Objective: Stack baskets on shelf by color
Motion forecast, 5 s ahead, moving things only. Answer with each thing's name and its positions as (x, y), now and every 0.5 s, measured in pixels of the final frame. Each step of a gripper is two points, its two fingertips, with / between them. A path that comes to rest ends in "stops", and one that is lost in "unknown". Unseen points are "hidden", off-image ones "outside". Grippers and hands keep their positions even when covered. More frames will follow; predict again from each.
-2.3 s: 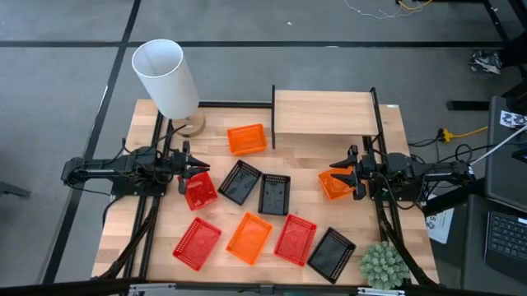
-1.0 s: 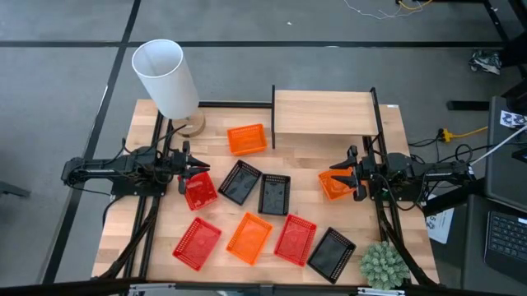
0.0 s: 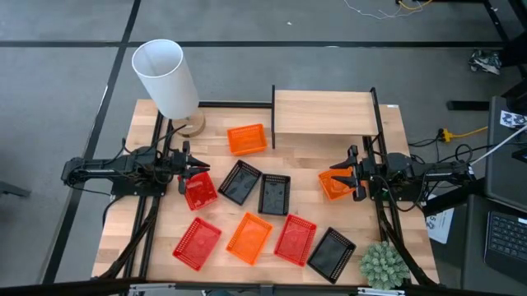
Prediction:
orange plastic basket: (342, 180) (342, 180) (342, 180) (342, 180) (342, 180) (342, 180) (342, 180) (341, 176) (324, 171) (299, 166) (301, 113)
robot's left gripper: (210, 167)/(210, 169) (210, 167)/(210, 169) (208, 156)/(208, 157) stops
robot's right gripper: (331, 177)/(330, 168) (331, 177)/(330, 168) (348, 181)/(343, 172) (351, 185)/(345, 176) (328, 194)/(332, 187) (322, 193)/(327, 187) (322, 193)/(327, 187) (325, 190)/(326, 190) (313, 201)/(313, 201) (294, 186)/(294, 186) (305, 138)/(305, 138)

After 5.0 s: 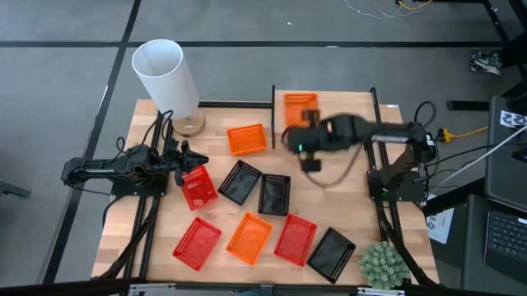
orange plastic basket: (301, 113) (345, 107) (368, 115) (361, 111) stops
robot's right gripper: (305, 138)/(305, 138) (347, 134)/(347, 134) (358, 139)/(358, 139) (353, 133)/(353, 133) (354, 132)/(354, 130) (362, 131)/(364, 124) (364, 129)/(367, 122) (360, 128)/(362, 121) (343, 168)/(346, 163) (331, 227)/(330, 221) (336, 260)/(335, 254)

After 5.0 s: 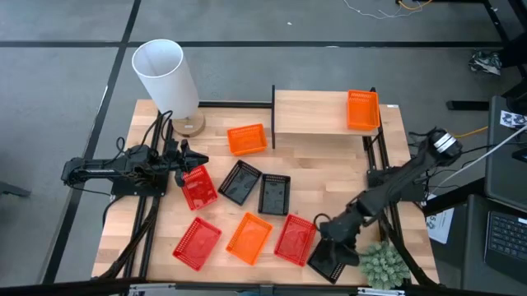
black plastic basket: (331, 255) (341, 232) (319, 201) (319, 200) (319, 199) (317, 195) (315, 190) (315, 190) (315, 190) (313, 183) (315, 165)
robot's right gripper: (336, 260)/(335, 254) (337, 224)/(338, 217) (323, 189)/(323, 182) (312, 211)/(314, 204) (322, 229)/(322, 222) (335, 218)/(335, 211) (335, 196)/(336, 189) (318, 220)/(318, 212) (316, 215)/(316, 208) (315, 203)/(315, 202) (314, 180)/(314, 180)

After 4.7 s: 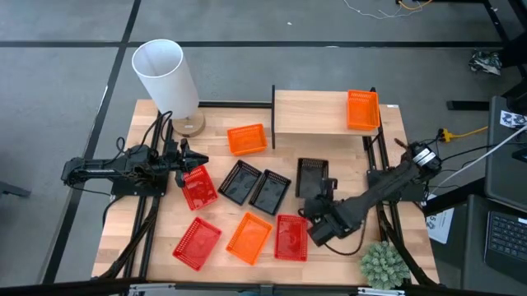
black plastic basket: (312, 178) (317, 155) (322, 132) (326, 113) (328, 110) (330, 107) stops
robot's right gripper: (316, 199)/(316, 198) (320, 152)/(320, 152) (325, 138)/(325, 138) (331, 129)/(332, 128) (332, 127)/(333, 125) (335, 124)/(336, 119) (328, 135)/(329, 130) (294, 182)/(293, 177) (265, 208)/(265, 203) (262, 209)/(263, 204) (273, 203)/(273, 202)

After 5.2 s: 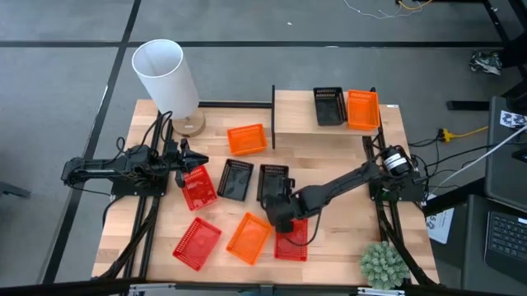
black plastic basket: (273, 183) (289, 155) (341, 110) (342, 101) (335, 102) (331, 103) stops
robot's left gripper: (208, 158)/(208, 160) (208, 158)/(208, 160) (208, 157)/(208, 159) (208, 157)/(208, 159) (208, 157)/(208, 159) (208, 157)/(208, 159) (208, 157)/(208, 159) (208, 157)/(208, 159) (208, 157)/(208, 159) (207, 155)/(207, 157) (207, 182)/(205, 184)
robot's right gripper: (276, 204)/(276, 203) (294, 175)/(294, 175) (342, 129)/(342, 129) (340, 124)/(340, 124) (337, 123)/(337, 123) (333, 123)/(333, 122) (334, 121)/(335, 117) (337, 123)/(338, 118) (338, 123)/(339, 118) (319, 144)/(320, 139) (324, 193)/(322, 188)

